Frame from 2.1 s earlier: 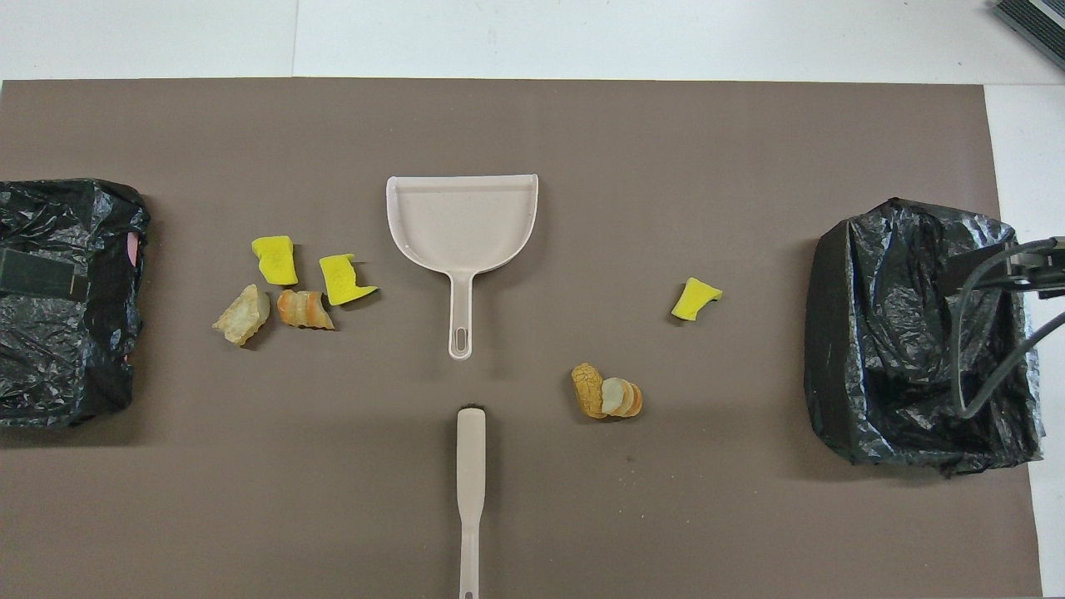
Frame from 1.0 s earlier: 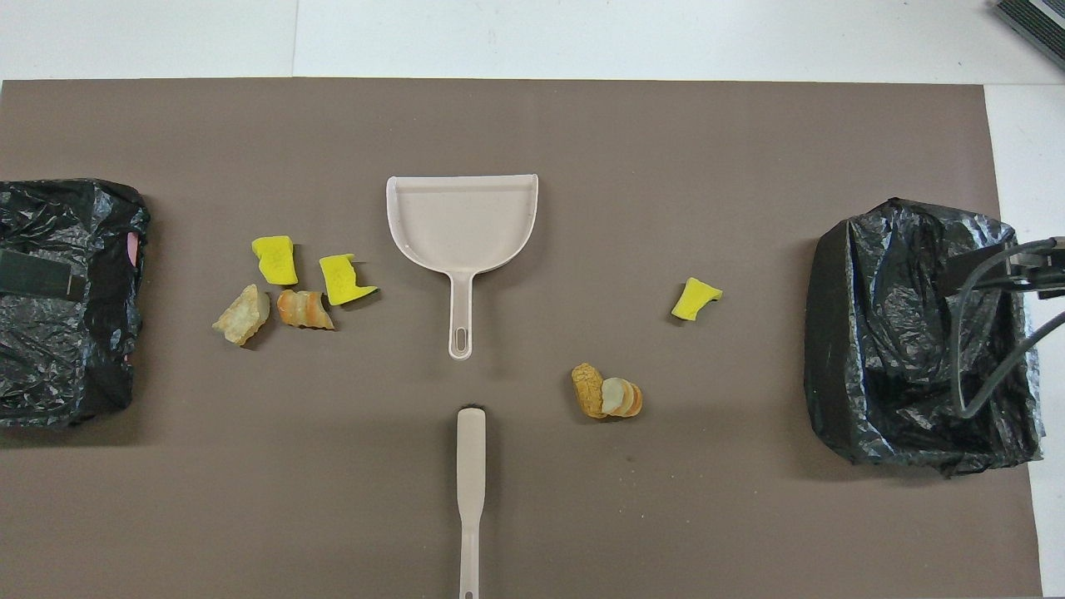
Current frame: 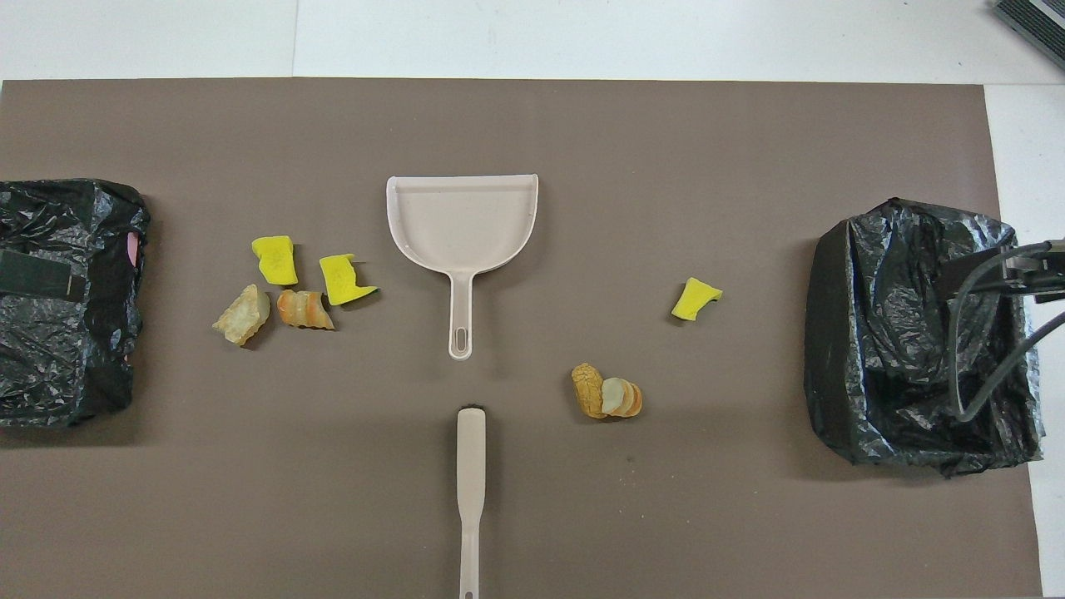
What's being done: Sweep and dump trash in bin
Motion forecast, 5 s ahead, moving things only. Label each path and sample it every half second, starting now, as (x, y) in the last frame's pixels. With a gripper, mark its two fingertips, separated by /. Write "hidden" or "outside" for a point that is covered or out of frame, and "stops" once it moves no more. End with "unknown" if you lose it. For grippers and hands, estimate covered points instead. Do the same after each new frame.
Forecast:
robot's left gripper: (79, 292)/outside (152, 364)/(59, 353) (311, 416)/(230, 407) (445, 485)/(370, 476) (499, 548)/(432, 540) (513, 565)/(449, 559) (492, 567)/(452, 564) (465, 565)/(458, 564) (459, 560)/(452, 559) (458, 557)/(451, 556) (471, 552)/(435, 549)
robot's right gripper: (1034, 293)/(941, 291) (1033, 301)/(941, 298) (1022, 303)/(931, 301) (966, 294)/(882, 296) (874, 269)/(797, 273) (802, 258)/(730, 259) (797, 259)/(725, 260) (790, 260)/(718, 262) stops

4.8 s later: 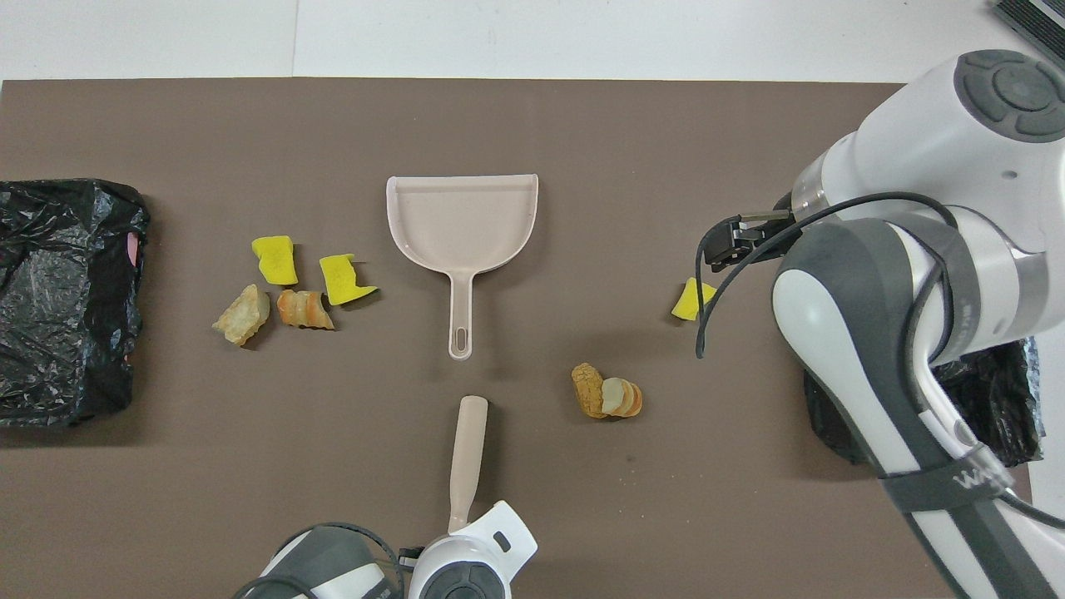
beige hand brush: (463, 496) (461, 496) (463, 498) (456, 494) (435, 485) (337, 487) (172, 375) (126, 331) stops
robot's left gripper: (462, 556)/(446, 555) (470, 550)/(435, 548) (468, 548)/(441, 546) (463, 547)/(445, 545) (413, 544)/(392, 542) (284, 539)/(259, 536) (169, 429)/(145, 431) (132, 386)/(110, 389) stops
robot's right gripper: (788, 261)/(715, 263) (782, 262)/(710, 265) (782, 262)/(710, 266) (781, 262)/(709, 265) (755, 261)/(683, 264) (677, 262)/(606, 261) (563, 278)/(496, 272) (505, 292)/(441, 285) (497, 303)/(435, 302) (489, 307)/(448, 307) (485, 301)/(464, 303)

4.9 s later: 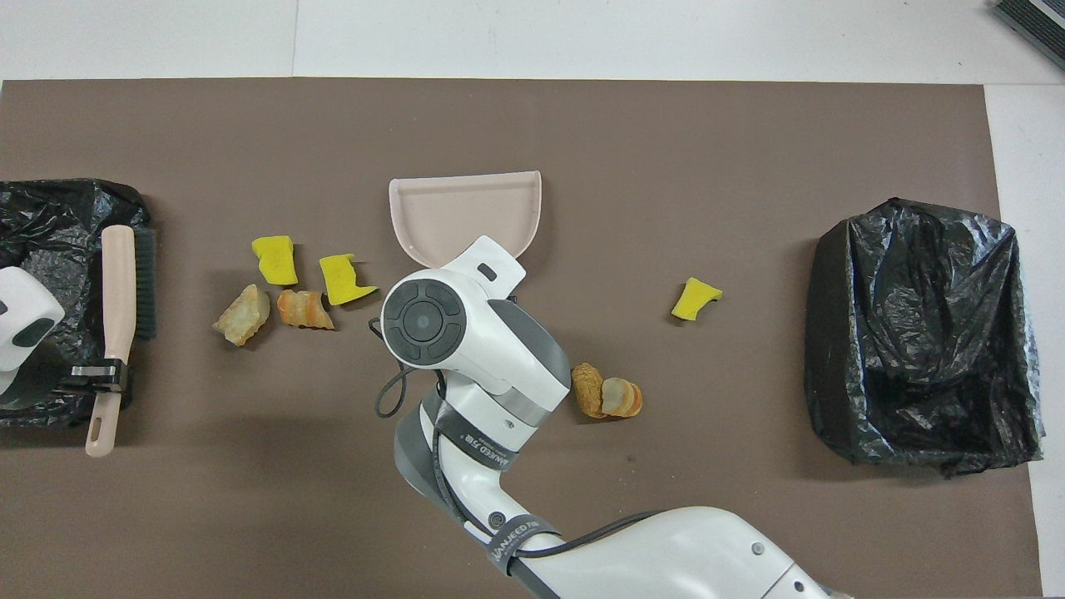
beige dustpan: (468, 240) (489, 216) (532, 209) (549, 242) (546, 275) (547, 300) (542, 305) (536, 309) (532, 310) stops
beige hand brush: (120, 328) (121, 328) (122, 330) (133, 329) (176, 328) (235, 328) (316, 336) (412, 346) (439, 348) (443, 338) (394, 356)
yellow sponge piece: (275, 260) (275, 260) (275, 260) (275, 260) (275, 260) (275, 260) (347, 268) (437, 278) (464, 279) (490, 275) (498, 273)
yellow sponge piece: (346, 280) (346, 280) (346, 280) (346, 280) (347, 279) (348, 278) (403, 271) (470, 263) (490, 262) (503, 262) (506, 263)
pale bread chunk: (243, 314) (243, 314) (243, 314) (243, 314) (254, 316) (271, 318) (350, 322) (447, 328) (467, 328) (474, 322) (453, 314)
orange striped bread piece: (304, 310) (304, 310) (304, 310) (304, 310) (313, 311) (326, 313) (389, 334) (467, 359) (480, 366) stops
robot's left gripper: (126, 385)/(105, 387) (128, 385)/(107, 387) (130, 388)/(109, 390) (154, 382)/(135, 385) (190, 388)/(172, 392) (271, 372)/(253, 375) (357, 380)/(339, 383) (429, 392)/(412, 394) (465, 392)/(447, 395) (463, 381)/(445, 386) (408, 398)/(390, 405)
robot's right gripper: (481, 305)/(460, 306) (546, 272)/(524, 278) (629, 259)/(611, 274) (634, 282)/(624, 302) (631, 285)/(628, 307) (623, 289)/(622, 310) (622, 287)/(624, 308) (611, 285)/(612, 305) (606, 286)/(608, 306) stops

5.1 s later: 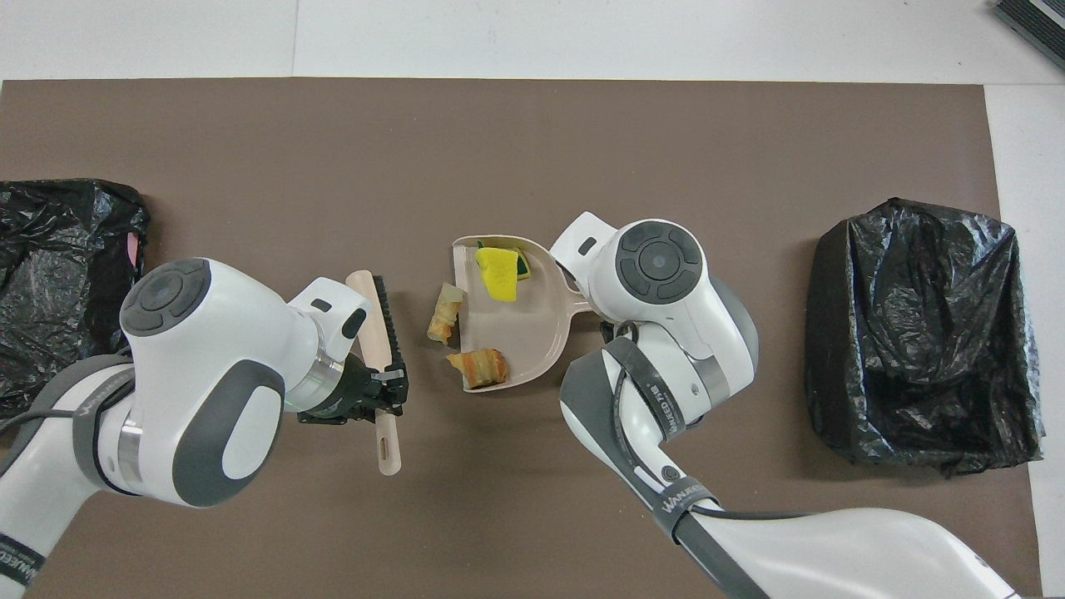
beige dustpan: (524, 311) (524, 311) (524, 311) (525, 304) (548, 278) (598, 273) (679, 262) (845, 264) (906, 277) (984, 301) (1022, 329)
beige hand brush: (379, 363) (404, 380) (455, 396) (449, 394) (414, 395) (419, 439) (456, 464) (477, 474) stops
yellow sponge piece: (498, 273) (498, 273) (496, 273) (499, 267) (523, 241) (572, 233) (651, 219) (816, 220) (873, 233) (947, 258) (983, 287)
yellow sponge piece: (506, 263) (506, 263) (504, 263) (506, 257) (531, 232) (577, 225) (650, 212) (803, 214) (858, 226) (938, 251) (984, 282)
pale bread chunk: (446, 313) (452, 314) (482, 311) (483, 305) (503, 284) (550, 280) (625, 269) (786, 273) (843, 285) (916, 307) (947, 332)
orange striped bread piece: (478, 368) (478, 368) (496, 361) (502, 354) (532, 327) (582, 325) (655, 319) (813, 326) (872, 338) (948, 359) (978, 384)
robot's left gripper: (399, 405)/(381, 412) (429, 427)/(411, 431) (485, 442)/(467, 445) (483, 439)/(465, 443) (412, 443)/(391, 446) (448, 495)/(428, 498) (493, 520)/(475, 523) (497, 517)/(479, 520) (497, 517)/(478, 520) (507, 507)/(461, 513) (471, 433)/(407, 446)
robot's right gripper: (602, 289)/(604, 309) (602, 289)/(604, 309) (598, 288)/(599, 308) (601, 283)/(602, 304) (623, 266)/(622, 287) (700, 251)/(702, 274) (824, 247)/(824, 271) (975, 263)/(976, 288) outside outside outside

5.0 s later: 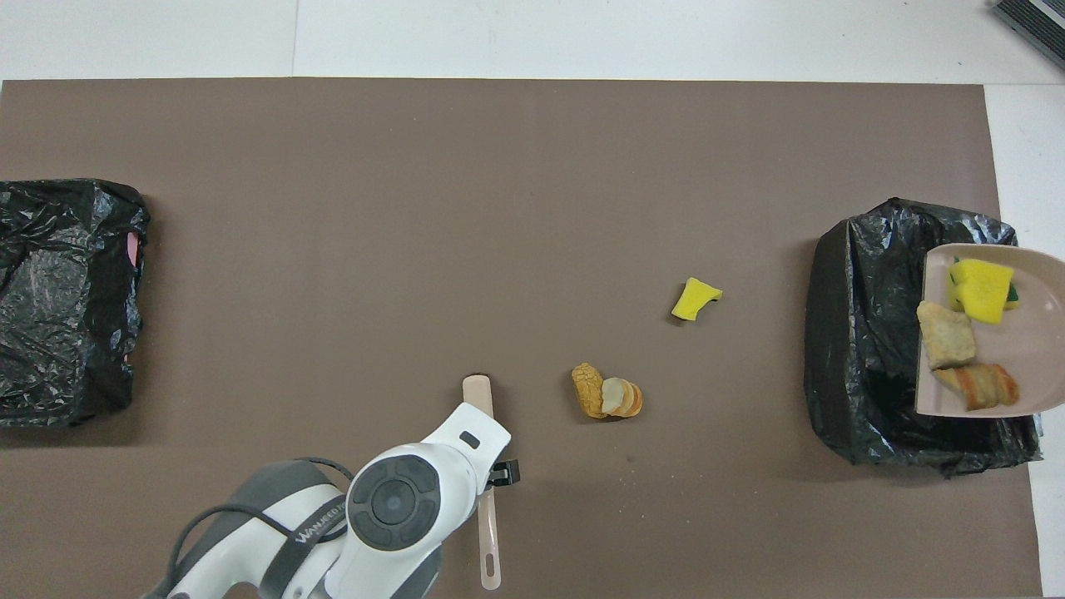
beige dustpan: (1022, 331) (1025, 338) (1026, 328) (1027, 318) (1025, 308) (1023, 320) (1012, 332) (959, 329) (828, 283) (766, 267) (653, 242)
yellow sponge piece: (983, 289) (978, 300) (977, 293) (977, 294) (933, 297) (928, 307) (927, 308) (927, 308) (927, 308) hidden hidden
yellow sponge piece: (985, 285) (993, 295) (997, 285) (1005, 283) (966, 282) (939, 292) (938, 293) hidden (938, 293) hidden (938, 293)
pale bread chunk: (947, 334) (879, 351) (879, 351) (879, 351) (879, 351) (879, 351) (879, 351) hidden (879, 351) hidden hidden
orange striped bread piece: (977, 386) (955, 386) (942, 374) (935, 372) (928, 357) (927, 350) (927, 349) hidden (927, 349) hidden hidden
robot's left gripper: (463, 426)/(399, 440) (355, 378)/(290, 393) (269, 360)/(204, 372) (213, 340)/(141, 350) (163, 344)/(75, 350) (121, 357)/(23, 357) (131, 349)/(37, 343) (156, 329)/(64, 331) (138, 300)/(45, 306) (115, 301)/(15, 307) (114, 308)/(15, 314)
robot's right gripper: outside outside outside outside outside outside outside (1051, 355)/(1035, 378) (910, 360)/(886, 372) (764, 333)/(739, 339) (610, 306)/(587, 309)

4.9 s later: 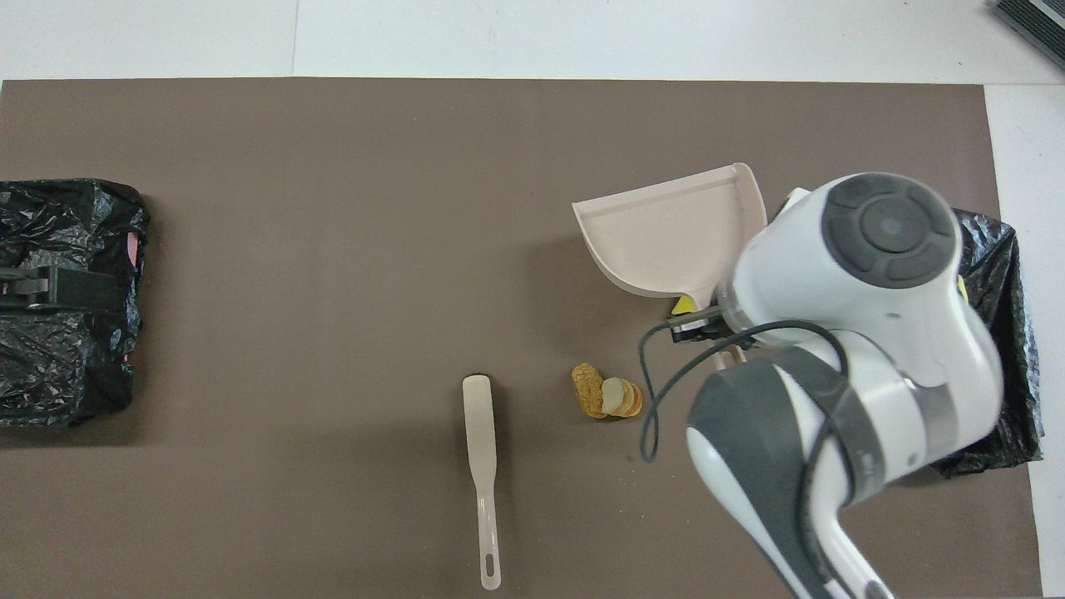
beige dustpan: (681, 245) (535, 229) (498, 220) stops
beige hand brush: (483, 474) (483, 474) (483, 474) (483, 474) (483, 474) (483, 474) (483, 474) (484, 474) (486, 474) (519, 461) (551, 449)
robot's left gripper: (114, 305)/(14, 312) (113, 309)/(14, 316) (114, 311)/(15, 318) (113, 311)/(13, 318) (100, 312)/(1, 322) (100, 318)/(1, 328) (104, 319)/(4, 328) (112, 309)/(13, 317) (240, 262)/(154, 263) (326, 255)/(244, 253) (439, 274)/(369, 274)
robot's right gripper: (633, 311)/(609, 314) (522, 290)/(500, 288) (509, 282)/(482, 280) (526, 274)/(459, 269) (536, 351)/(467, 345) (534, 475)/(466, 472) (517, 541)/(450, 545) (516, 540)/(471, 543) (508, 537)/(484, 539) (514, 521)/(495, 522) (615, 511)/(595, 509)

